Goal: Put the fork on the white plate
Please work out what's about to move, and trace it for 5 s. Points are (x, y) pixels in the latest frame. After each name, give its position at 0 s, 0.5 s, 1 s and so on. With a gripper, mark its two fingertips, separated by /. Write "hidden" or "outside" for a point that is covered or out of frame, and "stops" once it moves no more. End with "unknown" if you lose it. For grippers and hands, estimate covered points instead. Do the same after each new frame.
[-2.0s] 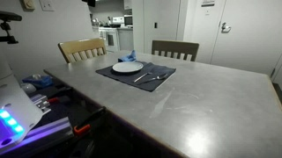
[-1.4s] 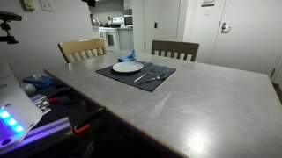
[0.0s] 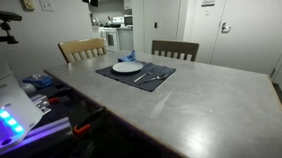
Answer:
gripper: (97, 6)/(88, 2) (124, 7)/(109, 8) (139, 21)/(122, 22) (144, 28)/(128, 28) (144, 31)/(127, 30) (147, 40)/(131, 40) (149, 51)/(134, 49) (150, 53)/(135, 51) (149, 58)/(134, 56) (149, 64)/(134, 61) (150, 70)/(136, 66)

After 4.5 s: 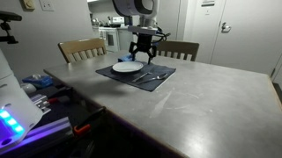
gripper: (149, 64)/(134, 62) (150, 70)/(137, 66) (152, 71)/(139, 66) (154, 72)/(142, 68) (150, 75)/(141, 71) (149, 76)/(141, 72) (148, 75)/(141, 72) (150, 75)/(145, 73) (150, 76)/(146, 74) (150, 75)/(149, 75) (151, 74)/(150, 73)

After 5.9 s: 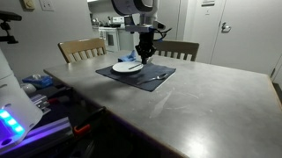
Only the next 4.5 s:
silver fork: (141, 65) (135, 65) (130, 66) (126, 67) (125, 68) (125, 68) (126, 69) (127, 69) (128, 69) (129, 70)
gripper: (145, 64)/(144, 64) (139, 63)/(138, 62) (133, 64)/(132, 64) (128, 67)/(127, 67) (128, 68)/(127, 68) (127, 69)/(126, 68) (128, 69)/(127, 69) (128, 70)/(127, 69) (130, 68)/(129, 68) (132, 68)/(131, 68)

